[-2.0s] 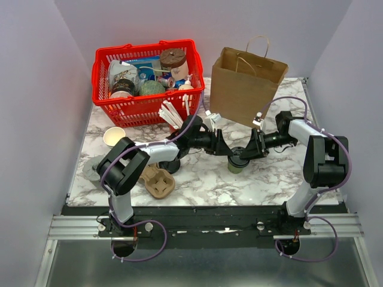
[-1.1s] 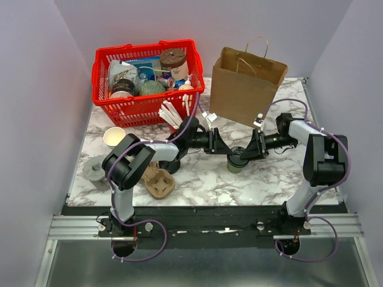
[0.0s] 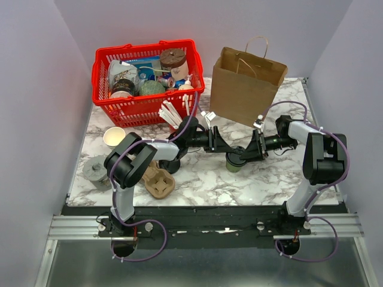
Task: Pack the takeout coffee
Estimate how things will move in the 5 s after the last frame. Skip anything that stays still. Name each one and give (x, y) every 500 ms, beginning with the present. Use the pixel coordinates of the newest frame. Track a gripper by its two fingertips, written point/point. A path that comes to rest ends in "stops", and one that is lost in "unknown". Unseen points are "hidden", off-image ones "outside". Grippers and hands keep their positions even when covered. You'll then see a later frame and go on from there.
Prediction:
robot's left gripper: (228, 150)/(232, 150) (228, 150)/(233, 151) (228, 150)/(233, 151) (230, 151)/(233, 151) (230, 151)/(232, 152) (230, 151)/(232, 152) (232, 151)/(234, 152) (232, 151)/(235, 152) (231, 152)/(237, 157) (226, 161)/(234, 166) (229, 162)/(237, 166)
robot's right gripper: (240, 157)/(244, 161) (240, 147)/(243, 149) (239, 147)/(242, 149) (238, 148)/(240, 151) (237, 151)/(239, 154) (237, 151)/(239, 154) (237, 152)/(240, 155) (239, 155)/(242, 154) stops

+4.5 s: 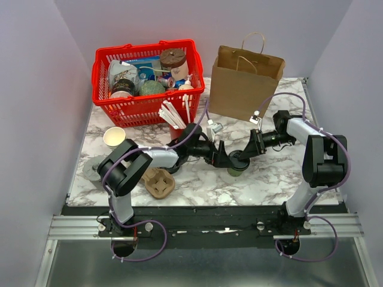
robot's left gripper: (226, 161)/(234, 166) (229, 162)/(237, 166) (231, 161)/(238, 164) (231, 162)/(238, 165) (233, 160)/(238, 164) (233, 160)/(237, 163) (232, 159)/(237, 162) (233, 155)/(238, 158) stops

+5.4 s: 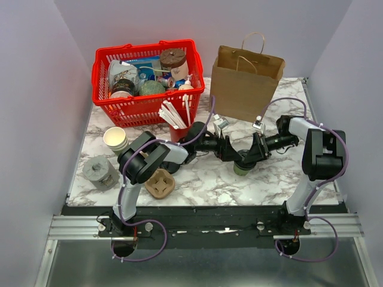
robot's left gripper: (234, 153)/(240, 159) (234, 151)/(239, 157) (235, 153)/(239, 156) (231, 141)/(239, 148) (211, 111)/(220, 124) (194, 117)/(205, 130) (191, 119)/(201, 132) stops
robot's right gripper: (244, 162)/(249, 163) (243, 160)/(247, 160) (243, 159)/(247, 158) (246, 149)/(252, 144) (247, 154)/(248, 135) (245, 162)/(240, 142) (247, 164)/(240, 145) (247, 165)/(240, 147) (246, 166)/(240, 147) (244, 166)/(237, 147) (243, 165)/(237, 146)

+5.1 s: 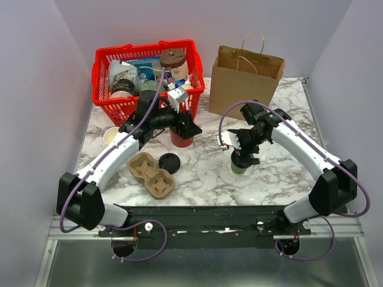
green coffee cup with black lid: (242, 160) (242, 160) (243, 161) (255, 157) (278, 150) (286, 147) (294, 145) (299, 144) stops
robot's left gripper: (190, 119)/(201, 130) (190, 119)/(202, 129) (191, 119)/(202, 129) (192, 120)/(203, 129) (193, 120)/(204, 129) (193, 120)/(204, 128) (193, 120)/(204, 128) (189, 116)/(200, 128) (162, 143)/(169, 160) (157, 165)/(151, 181) (156, 168)/(147, 176)
robot's right gripper: (243, 165)/(237, 146) (244, 167)/(238, 147) (245, 165)/(240, 148) (255, 161)/(254, 144) (281, 148)/(288, 134) (297, 140)/(308, 131) (295, 143)/(310, 134) (295, 131)/(311, 122) (252, 147)/(259, 129) (244, 148)/(250, 131) (245, 150)/(250, 132)

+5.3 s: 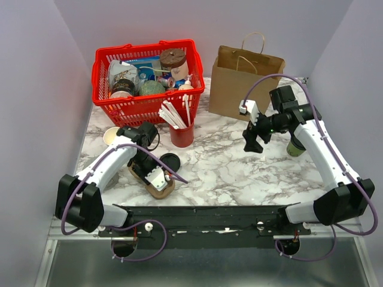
robot's left gripper: (155, 171)/(147, 178) (154, 174)/(147, 180) (155, 173)/(147, 180) (156, 172)/(148, 179) (156, 174)/(149, 180) (155, 175)/(149, 179) (151, 174)/(146, 179) (155, 171)/(151, 177) (156, 166)/(154, 172) (150, 172)/(148, 178) (147, 178)/(147, 184)

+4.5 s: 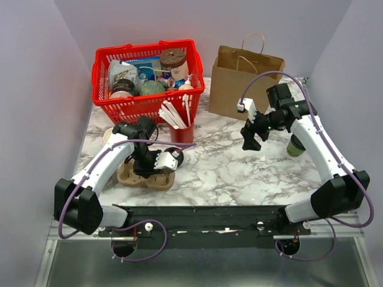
cardboard cup carrier: (146, 174) (146, 180) (145, 185) (145, 185) (144, 185) (146, 183) (151, 180) (158, 166) (167, 156) stops
cardboard cup carrier: (146, 176) (146, 181) (145, 186) (145, 186) (144, 186) (146, 185) (151, 184) (151, 187) stops
robot's left gripper: (150, 172)/(148, 178) (147, 178)/(147, 184) (148, 175)/(148, 185) (146, 182)/(145, 191) (144, 185)/(144, 191) (147, 178)/(148, 184) (152, 177)/(152, 182) (157, 161)/(157, 167) (168, 152)/(170, 157) stops
robot's right gripper: (243, 148)/(248, 132) (242, 148)/(248, 132) (242, 148)/(248, 132) (242, 148)/(247, 132) (241, 149)/(247, 132) (241, 149)/(246, 133) (240, 149)/(246, 133) (242, 112)/(251, 96) (257, 58)/(273, 46) (259, 59)/(274, 45) (257, 66)/(269, 53)

